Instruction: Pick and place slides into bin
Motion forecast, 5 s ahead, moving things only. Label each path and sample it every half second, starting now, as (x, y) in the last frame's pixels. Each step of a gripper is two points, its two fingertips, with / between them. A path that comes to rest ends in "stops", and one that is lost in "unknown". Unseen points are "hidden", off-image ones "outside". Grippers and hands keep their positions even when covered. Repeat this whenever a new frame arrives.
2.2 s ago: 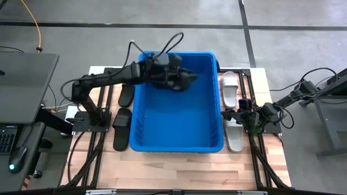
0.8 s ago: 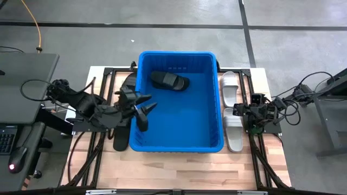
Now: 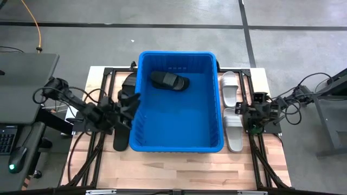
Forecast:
robot's left gripper: (141, 94)/(141, 100) (124, 86)/(125, 92) (114, 81)/(115, 87) (114, 79)/(115, 85) (114, 79)/(115, 84) (114, 79)/(116, 84) (115, 81)/(116, 87) stops
robot's right gripper: (254, 106)/(241, 106) (250, 99)/(240, 97) (240, 100)/(235, 100) (233, 125)/(234, 124) (227, 134)/(230, 133) (228, 142)/(231, 138) (236, 138)/(238, 131) (233, 133)/(235, 125) (233, 132)/(236, 124) (231, 129)/(235, 122) (232, 129)/(237, 121)

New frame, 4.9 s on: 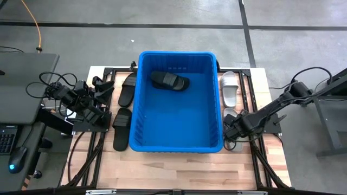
white slide sandal: (233, 130) (234, 131) (235, 132) (234, 139) (235, 143) (229, 139) (222, 131) (201, 109) (178, 97) (162, 94) (153, 101)
robot's left gripper: (114, 82)/(114, 88) (114, 82)/(114, 88) (115, 82)/(115, 88) (115, 83)/(116, 89) (115, 83)/(115, 88) (115, 82)/(115, 87) (117, 83)/(115, 86) (135, 97)/(132, 97) (147, 106)/(145, 105) (153, 108)/(154, 108) (156, 108)/(157, 108)
robot's right gripper: (232, 129)/(237, 122) (236, 127)/(236, 126) (240, 128)/(240, 128) (243, 132)/(243, 132) (242, 137)/(242, 137) (241, 139)/(241, 139) (229, 122)/(229, 122) (211, 101)/(211, 101) (183, 87)/(183, 87) (166, 87)/(166, 87) (159, 93)/(159, 93)

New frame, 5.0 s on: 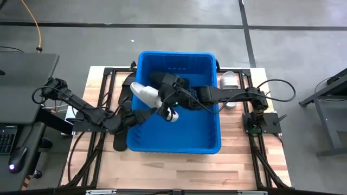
white slide sandal: (153, 101) (156, 101) (158, 101) (160, 103) (159, 112) (157, 120) (156, 120) (156, 119) stops
robot's left gripper: (156, 108)/(157, 108) (160, 110)/(161, 110) (161, 111)/(161, 111) (158, 111)/(158, 112) (152, 121)/(152, 121) (150, 126)/(150, 127) (148, 119)/(148, 119) stops
robot's right gripper: (159, 93)/(159, 93) (157, 99)/(157, 99) (162, 110)/(162, 110) (172, 112)/(172, 112) (180, 107)/(182, 98) (179, 98)/(178, 92) (172, 96)/(170, 93) (174, 87)/(173, 85) (173, 98)/(172, 94) (167, 99)/(167, 94) (164, 103)/(164, 103)

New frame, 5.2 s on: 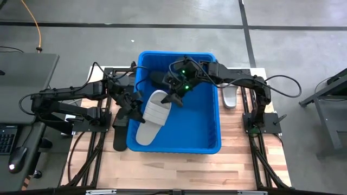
white slide sandal: (154, 118) (163, 103) (172, 88) (173, 85) (165, 96) (164, 97) (164, 98) (163, 101) (163, 103) (164, 105) (164, 106)
robot's left gripper: (146, 120)/(145, 122) (152, 110)/(151, 113) (143, 87)/(143, 90) (130, 75)/(130, 79) (128, 76)/(127, 81) (127, 78)/(127, 82) stops
robot's right gripper: (162, 102)/(162, 102) (176, 92)/(176, 92) (196, 81)/(196, 81) (176, 93)/(176, 93) (167, 98)/(167, 98) (168, 96)/(168, 96) (170, 98)/(171, 98) (173, 101)/(175, 102) (176, 102)/(179, 101) (181, 108)/(187, 107) (178, 107)/(188, 105)

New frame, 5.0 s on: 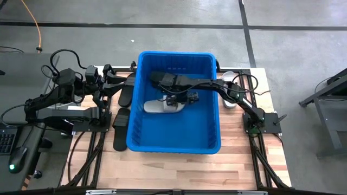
robot's left gripper: (127, 79)/(126, 84) (127, 80)/(126, 86) (127, 80)/(126, 86) (127, 81)/(125, 87) (127, 81)/(125, 86) (127, 81)/(125, 87) (122, 79)/(121, 85) (123, 74)/(122, 79) (122, 70)/(122, 75) stops
robot's right gripper: (178, 107)/(188, 105) (176, 106)/(187, 104) (169, 102)/(181, 99) (160, 97)/(172, 94) (152, 103)/(164, 99) (134, 107)/(141, 100) (191, 92)/(196, 91) (222, 91)/(222, 96) (227, 86)/(226, 91) (229, 83)/(228, 89) (232, 83)/(231, 89)

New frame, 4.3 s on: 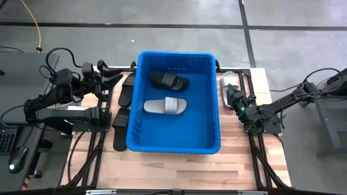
white slide sandal: (229, 90) (229, 90) (229, 90) (229, 90) (229, 90) (229, 90) (229, 89) (233, 84) (238, 76) (243, 68) (237, 59)
robot's left gripper: (123, 70)/(123, 75) (123, 70)/(123, 75) (123, 70)/(123, 74) (123, 68)/(123, 73) (123, 69)/(123, 74) (123, 69)/(123, 74) (123, 69)/(123, 73) (123, 69)/(124, 73) (123, 69)/(124, 74) (125, 71)/(125, 76) (130, 71)/(129, 80)
robot's right gripper: (228, 84)/(227, 90) (230, 83)/(229, 89) (230, 85)/(232, 92) (231, 84)/(232, 92) (231, 83)/(232, 92) (230, 79)/(231, 88) (227, 83)/(228, 85) (228, 83)/(228, 83) (234, 76)/(234, 76) (239, 67)/(239, 67) (236, 55)/(236, 55)

